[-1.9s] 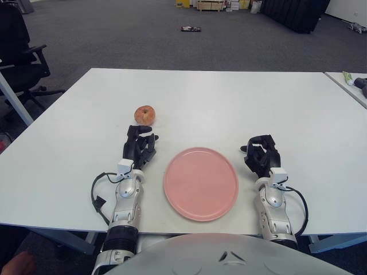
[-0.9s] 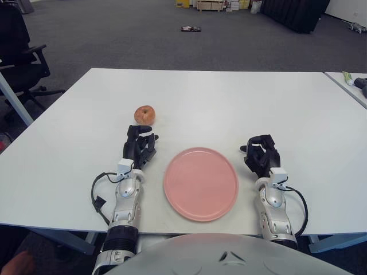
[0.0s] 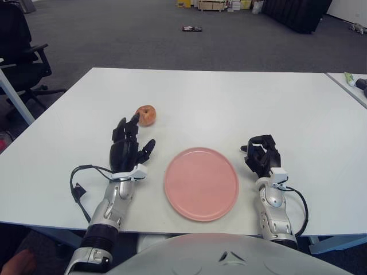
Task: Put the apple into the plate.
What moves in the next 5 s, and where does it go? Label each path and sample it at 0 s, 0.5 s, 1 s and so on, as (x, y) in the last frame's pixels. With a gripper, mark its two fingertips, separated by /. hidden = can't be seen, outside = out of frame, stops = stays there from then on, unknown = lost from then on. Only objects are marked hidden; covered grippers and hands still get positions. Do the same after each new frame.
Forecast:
left gripper: (154, 140)/(138, 113) (154, 133)/(132, 96) (149, 119)/(130, 78) (152, 117)/(139, 75) (155, 114)/(148, 72) (154, 115)/(150, 76) (156, 120)/(153, 84) (155, 125)/(153, 91) (155, 130)/(153, 98) (156, 129)/(151, 98) (157, 127)/(151, 98)

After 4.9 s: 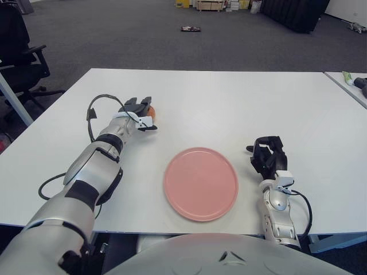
red apple: (145, 116) (145, 116) (144, 117) (143, 118) (142, 119) (141, 119) (139, 119) (139, 117) (145, 116) (151, 107) (156, 97)
left gripper: (157, 128)/(151, 98) (158, 125)/(151, 99) (152, 127)/(150, 103) (146, 128)/(150, 107) (145, 129)/(149, 108) (144, 129)/(148, 108) (143, 129)/(146, 108) (145, 127)/(143, 107) (153, 123)/(147, 105) (159, 112)/(151, 96) (164, 103)/(156, 84)

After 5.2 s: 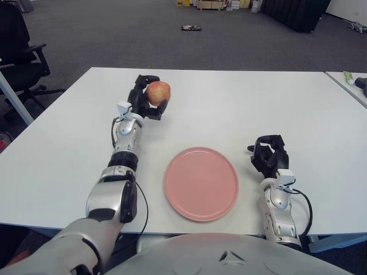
red apple: (158, 93) (172, 107) (183, 123) (188, 145) (195, 165) (199, 170) (200, 171) (201, 172) (203, 173) stops
left gripper: (166, 101)/(159, 79) (177, 119)/(179, 93) (184, 138)/(195, 113) (184, 157)/(203, 142) (186, 176)/(212, 168) (189, 180)/(216, 175) (190, 181)/(217, 175) (194, 185)/(220, 171) (198, 188)/(230, 163) (197, 188)/(231, 157) (190, 174)/(224, 141)

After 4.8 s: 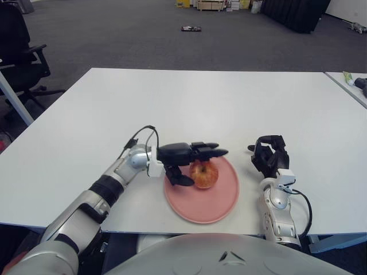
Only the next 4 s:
left gripper: (193, 183)/(228, 152) (185, 160)/(219, 124) (161, 147)/(192, 88) (160, 136)/(181, 96) (159, 126)/(170, 105) (159, 118)/(161, 113) (160, 123)/(161, 118) (160, 128)/(160, 123) (160, 131)/(159, 127)

